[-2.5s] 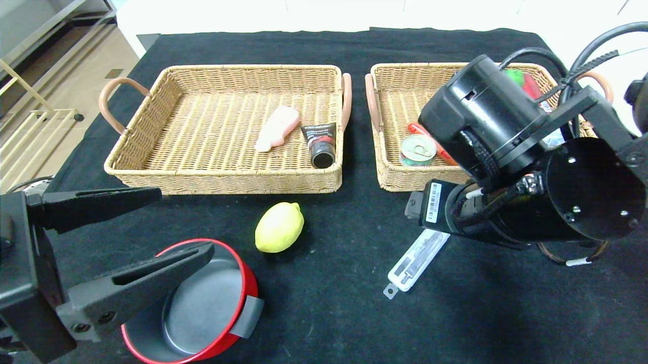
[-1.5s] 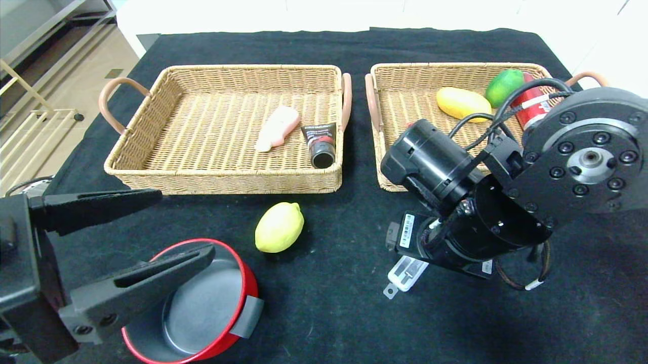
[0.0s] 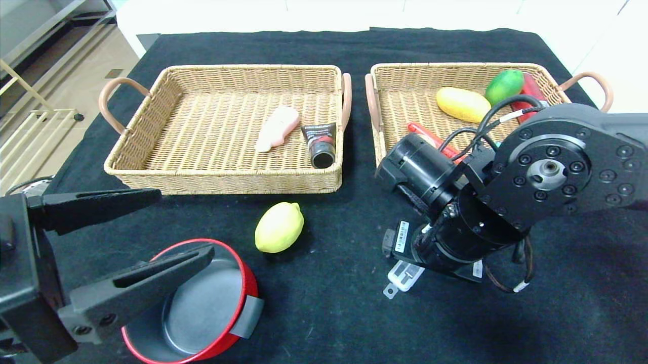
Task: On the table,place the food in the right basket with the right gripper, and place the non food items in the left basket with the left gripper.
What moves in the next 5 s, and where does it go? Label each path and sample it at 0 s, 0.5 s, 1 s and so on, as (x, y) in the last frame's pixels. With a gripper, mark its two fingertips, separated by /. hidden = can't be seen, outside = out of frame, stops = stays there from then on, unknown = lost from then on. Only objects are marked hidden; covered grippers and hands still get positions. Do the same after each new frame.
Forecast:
clear plastic case: (417, 259) (417, 259) (416, 260) (416, 259) (402, 237) (375, 195) (338, 140) (316, 123) (303, 115) (304, 116) (291, 117)
left gripper: (161, 194)/(214, 251) (160, 193)/(213, 250) (159, 192)/(212, 250) (158, 192)/(211, 250) (155, 190)/(208, 247) (150, 186)/(202, 242) (144, 182)/(197, 238) (142, 181)/(195, 237) (142, 182)/(196, 236) (147, 184)/(200, 238) (152, 187)/(206, 241)
right gripper: (388, 251)/(450, 264) (396, 252)/(441, 262) (404, 254)/(432, 260) (407, 254)/(428, 258) (392, 233)/(414, 234) (363, 195)/(388, 191) (323, 144)/(349, 137) (303, 129)/(327, 122) (292, 123)/(314, 116) (293, 123)/(315, 116) (282, 130)/(332, 111)

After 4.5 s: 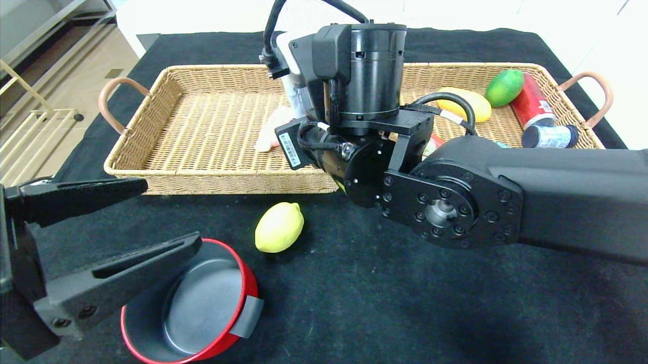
clear plastic case: (304, 116) (290, 117) (302, 115) stops
left gripper: (147, 184)/(200, 239) (152, 187)/(206, 241) (153, 187)/(207, 242) (155, 190)/(209, 243) (158, 193)/(212, 244) (160, 198)/(214, 249) (158, 211)/(213, 263) (157, 224)/(213, 277) (154, 243)/(210, 295) (146, 270)/(196, 308) (138, 289)/(182, 310)
right gripper: (293, 123)/(315, 116) (281, 131)/(333, 111) (279, 133)/(335, 112) (325, 164)/(376, 135) (378, 199)/(424, 160) (427, 230)/(466, 183) (454, 240)/(489, 191) (480, 251)/(511, 200) (500, 260)/(528, 207) (501, 263)/(529, 208) (502, 265)/(530, 209)

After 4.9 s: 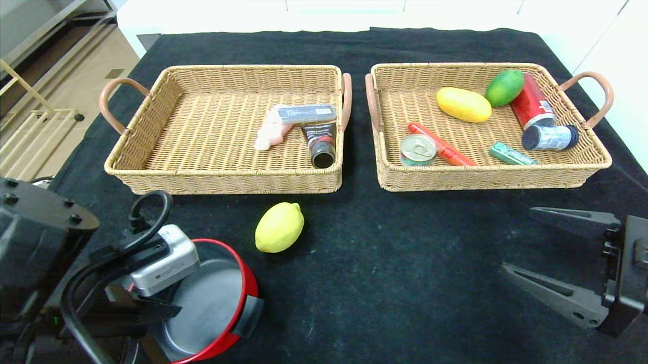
red pot: (190, 301) (190, 301) (190, 301) (190, 301) (188, 300) (183, 299) (178, 297) (175, 295) (154, 226) (142, 141) (164, 124)
left gripper: (137, 288)/(181, 309) (144, 293)/(188, 313) (152, 297)/(196, 314) (158, 302)/(202, 322) (166, 309)/(204, 330) (177, 318)/(202, 334) (188, 328)/(200, 338) (205, 312)/(216, 320) (189, 241)/(199, 247) (185, 146)/(194, 152) (204, 123)/(212, 129)

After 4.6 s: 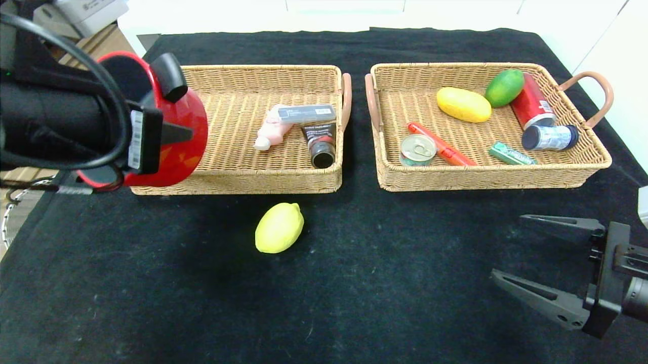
red pot: (140, 123) (170, 124) (201, 125) (225, 126) (219, 131) stops
left gripper: (184, 127)/(192, 133) (209, 122)/(217, 128) (234, 116)/(242, 123) (254, 109)/(265, 121) (254, 100)/(281, 132) (255, 144)/(292, 177) (254, 192)/(304, 221) (252, 214)/(312, 237) (251, 221)/(313, 243) (250, 223)/(312, 247) (255, 226)/(305, 246)
right gripper: (491, 272)/(519, 216) (494, 269)/(522, 214) (497, 267)/(524, 212) (500, 265)/(527, 210) (503, 265)/(532, 209) (504, 264)/(533, 209) (504, 265)/(533, 209) (503, 267)/(532, 210) stops

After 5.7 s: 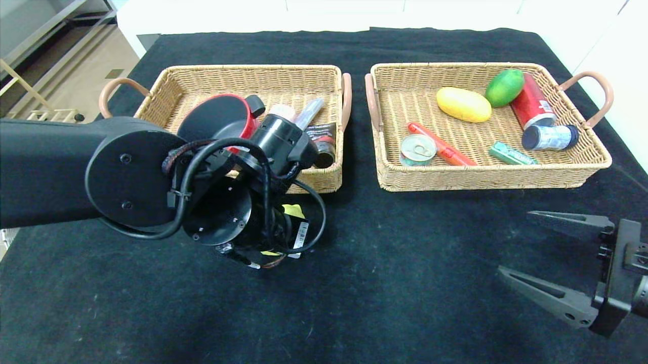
yellow lemon: (281, 230) (304, 227) (364, 210) (412, 222) (420, 226) stops
left gripper: (258, 227)/(303, 247) (281, 225)/(325, 244) (340, 210)/(386, 229) (387, 222)/(431, 240) (396, 224)/(438, 243) (394, 224)/(441, 243) (393, 224)/(443, 244) (385, 223)/(449, 246) (370, 222)/(430, 253) (344, 217)/(398, 257) (305, 223)/(356, 267)
right gripper: (498, 268)/(526, 212) (524, 249)/(555, 196) (559, 230)/(591, 176) (577, 225)/(615, 168) (570, 234)/(609, 176) (564, 235)/(601, 178) (558, 236)/(594, 181) (563, 238)/(599, 180) (562, 237)/(597, 181) (548, 241)/(582, 187) (533, 246)/(566, 194)

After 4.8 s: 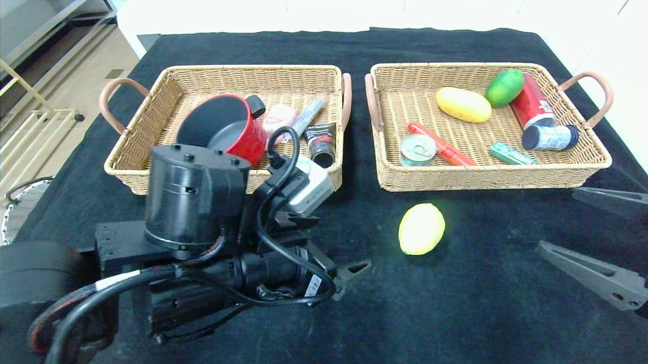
left gripper: (319, 219)/(372, 263) (286, 228)/(334, 273) (266, 234)/(313, 278) (262, 231)/(308, 275) (258, 228)/(304, 271) (254, 225)/(299, 268) (247, 219)/(293, 262) (245, 216)/(290, 261) stops
right gripper: (539, 244)/(572, 191) (526, 248)/(558, 197) (513, 245)/(547, 197) (480, 230)/(518, 191) (446, 216)/(490, 184) (413, 203)/(463, 179) (398, 208)/(456, 198) (393, 210)/(454, 208) (390, 211)/(453, 214) (386, 213)/(451, 220) (387, 214)/(451, 222)

